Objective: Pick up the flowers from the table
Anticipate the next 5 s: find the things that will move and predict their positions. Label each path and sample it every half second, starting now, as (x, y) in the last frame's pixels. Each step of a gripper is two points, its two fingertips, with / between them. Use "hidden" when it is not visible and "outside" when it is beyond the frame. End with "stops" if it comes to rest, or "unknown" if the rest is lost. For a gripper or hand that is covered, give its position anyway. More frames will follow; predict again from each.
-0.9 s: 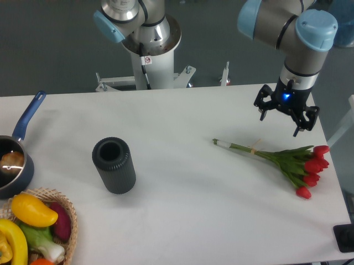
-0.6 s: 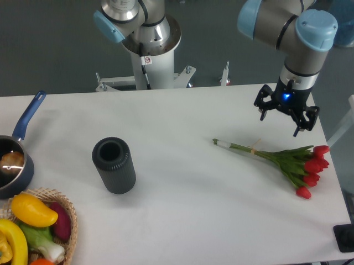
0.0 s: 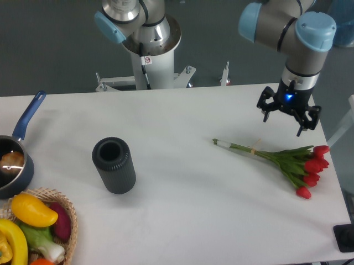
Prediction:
bunch of red tulips: (283, 163) (283, 163) (283, 163) (283, 163) (283, 164) (283, 164) (284, 165) (291, 171) (296, 174) (293, 158) (288, 140)
gripper: (296, 133)/(266, 120) (311, 137)/(280, 127) (334, 142)/(301, 133) (340, 157)/(307, 147) (332, 171)/(300, 160) (325, 172)/(299, 163) (321, 170)/(307, 165) (318, 166)/(315, 165) (315, 158)/(315, 158) (301, 140)/(301, 140) (299, 122)/(299, 122)

